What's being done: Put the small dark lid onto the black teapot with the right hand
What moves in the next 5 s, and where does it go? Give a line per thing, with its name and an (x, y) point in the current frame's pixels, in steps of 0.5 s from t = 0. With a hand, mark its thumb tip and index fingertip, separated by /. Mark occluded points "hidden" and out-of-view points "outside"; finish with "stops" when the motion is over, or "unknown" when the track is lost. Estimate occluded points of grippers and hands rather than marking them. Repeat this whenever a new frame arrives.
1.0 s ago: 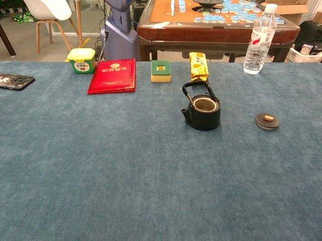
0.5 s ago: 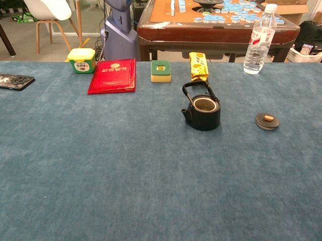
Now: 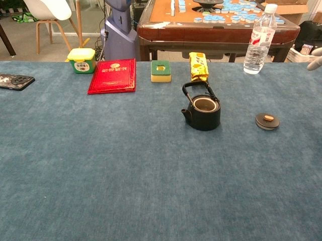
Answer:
small dark teapot lid: (267, 122) (267, 122) (267, 122) (267, 122) (267, 122) (267, 122) (267, 122) (268, 123) (268, 123) (266, 115) (253, 99)
right robot hand: (321, 98)/(308, 69) (300, 106)/(284, 80) (278, 115)/(264, 93) (277, 125)/(262, 102) (276, 129)/(262, 107) (274, 130)/(260, 109) (272, 131)/(258, 110) (271, 132)/(260, 113) (270, 132)/(260, 113) (268, 124)/(258, 106) (256, 109)/(245, 90)

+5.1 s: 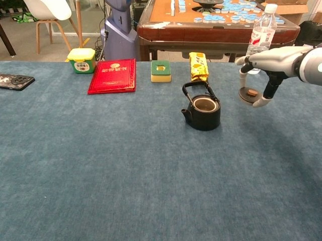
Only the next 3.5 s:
small dark teapot lid: (251, 96) (225, 92) (213, 93) (210, 96) (206, 97) (206, 100) (205, 103) (205, 103)
right robot hand: (254, 105)/(242, 87) (227, 102)/(217, 83) (216, 103)/(206, 84) (213, 105)/(203, 87) (209, 106)/(199, 89) (208, 105)/(196, 86) (239, 95)/(224, 69) (292, 77)/(275, 45)

